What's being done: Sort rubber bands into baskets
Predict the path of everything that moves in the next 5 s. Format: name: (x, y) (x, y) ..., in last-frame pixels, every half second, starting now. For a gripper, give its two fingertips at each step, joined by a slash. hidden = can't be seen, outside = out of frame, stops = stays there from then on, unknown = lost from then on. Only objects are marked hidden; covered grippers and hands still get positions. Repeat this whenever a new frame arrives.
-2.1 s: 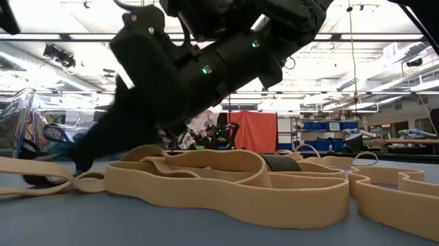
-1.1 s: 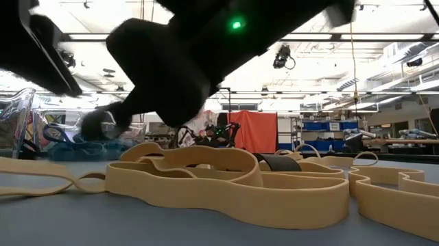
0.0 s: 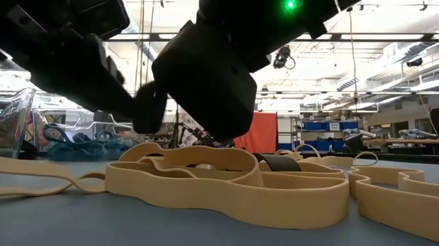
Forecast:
black rubber band: (149, 108) (89, 68) hidden hidden hidden hidden hidden hidden hidden hidden hidden
black rubber band: (274, 166) (274, 166) (274, 166) (274, 166) (271, 166) (266, 165) (261, 166) (261, 166) (261, 166) (245, 135) (220, 83)
robot's left gripper: (143, 118)/(142, 118) (32, 62)/(32, 62) outside outside outside (60, 29)/(45, 6) (108, 59)/(103, 42) (147, 81)/(145, 68) (158, 97)/(157, 85) (165, 91)/(164, 77) (182, 89)/(180, 74)
robot's right gripper: (167, 85)/(170, 80) (206, 104)/(215, 98) (255, 144)/(259, 135) (286, 134)/(281, 129) (281, 190)/(280, 182) (268, 167)/(268, 167) (269, 106)/(269, 106) (256, 153)/(268, 154) (252, 177)/(261, 175) (244, 134)/(245, 134) (222, 76)/(222, 76)

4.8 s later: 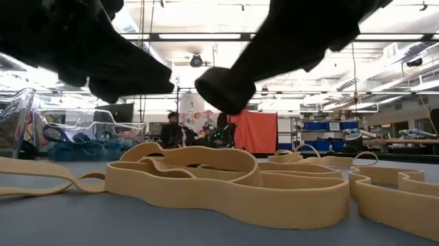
black rubber band: (224, 90) (215, 72) (209, 66) (202, 62) (151, 66) (75, 66) hidden hidden hidden hidden hidden
tan rubber band: (285, 174) (285, 174) (285, 174) (285, 174) (285, 174) (285, 174) (285, 174) (285, 174) (285, 174) (288, 173) (288, 145)
robot's left gripper: (173, 88)/(170, 75) (192, 82)/(186, 60) (199, 78)/(191, 54) (194, 41)/(193, 39) (150, 43)/(150, 43) (79, 37)/(79, 37) outside outside outside outside (26, 21)/outside
robot's right gripper: (229, 86)/(229, 86) (215, 67)/(215, 68) (211, 63)/(211, 63) (214, 68)/(216, 69) (224, 75)/(233, 80) (212, 111)/(224, 117) (215, 123)/(225, 133) (214, 117)/(225, 129) (203, 157)/(216, 164) (212, 170)/(216, 172) (234, 112)/(234, 113)

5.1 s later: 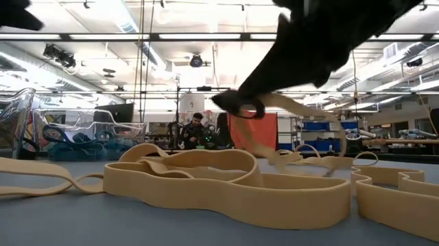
black rubber band: (237, 105) (216, 61) (212, 57) (215, 59) (145, 66) (75, 72) (19, 77) hidden hidden hidden hidden
tan rubber band: (288, 135) (251, 116) (245, 104) (257, 109) (247, 130) (238, 151) (230, 168) stops
robot's left gripper: (39, 26)/(26, 5) (121, 27)/(116, 3) (179, 56)/(177, 33) (215, 58)/(216, 36) (216, 46)/(216, 45) (148, 36)/(147, 36) outside outside outside (6, 84)/(5, 81) (7, 47)/(3, 41)
robot's right gripper: (242, 97)/(242, 97) (224, 54)/(224, 54) (219, 50)/(219, 50) (221, 52)/(221, 52) (225, 54)/(227, 55) (247, 81)/(248, 81) (258, 133)/(260, 133) (243, 142)/(247, 144) (221, 172)/(233, 174) (235, 159)/(235, 160) (246, 148)/(251, 149)

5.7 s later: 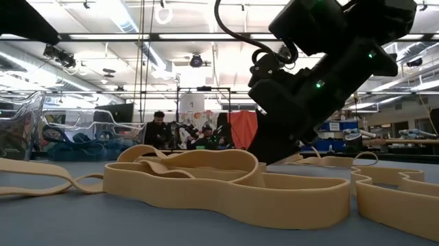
tan rubber band: (230, 168) (230, 168) (230, 168) (252, 156) (323, 105) (411, 65) hidden hidden hidden hidden hidden
robot's left gripper: (57, 42)/(56, 37) (80, 41)/(78, 36) (133, 57)/(133, 53) (160, 90)/(160, 86) (175, 99)/(176, 96) (179, 89)/(179, 86) (179, 92)/(179, 89) (182, 100)/(184, 98) (182, 102)/(184, 99) (183, 96)/(184, 93) (189, 113)/(191, 111)
robot's right gripper: (245, 173)/(253, 174) (237, 146)/(249, 154) (238, 170)/(247, 174) (261, 150)/(261, 151) (324, 66)/(324, 67) outside outside outside outside outside outside

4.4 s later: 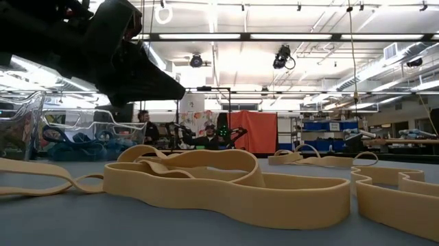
tan rubber band: hidden hidden hidden hidden hidden (200, 148) (203, 122) (206, 95) (212, 78) (217, 78) (235, 81)
robot's left gripper: (183, 96)/(185, 93) (186, 107)/(189, 104) (194, 112)/(202, 113) (198, 137)/(205, 136) (193, 159)/(200, 160) (198, 146)/(198, 146) (213, 106)/(213, 106) (209, 51)/(209, 51) (217, 18)/(217, 17) (226, 21)/(225, 20) (226, 13)/(226, 12)
robot's right gripper: outside outside (419, 7)/(413, 25) (417, 28)/(411, 42) (421, 25)/(414, 41) (419, 33)/(413, 48) (328, 59)/(326, 67) (243, 66)/(249, 71) (234, 60)/(239, 69) (237, 60)/(237, 61) (239, 57)/(239, 58)

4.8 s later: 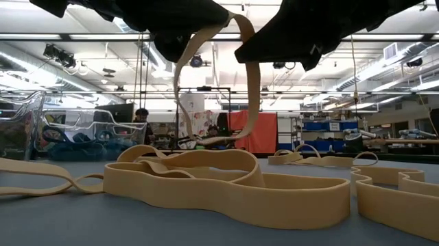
tan rubber band: (217, 79) (260, 84) (281, 87) (318, 52) (406, 63) hidden hidden hidden hidden hidden hidden
robot's left gripper: (226, 18)/(226, 17) (221, 30)/(219, 23) (201, 31)/(199, 22) (189, 52)/(187, 44) (186, 50)/(183, 42) (184, 66)/(183, 61) (192, 101)/(194, 99) (193, 112)/(195, 111) (187, 120)/(190, 119) (187, 136)/(189, 136) (190, 143)/(193, 143)
robot's right gripper: (237, 60)/(237, 60) (241, 54)/(241, 55) (268, 58)/(268, 59) (310, 28)/(310, 28) (392, 24)/(392, 25) outside outside outside outside outside outside

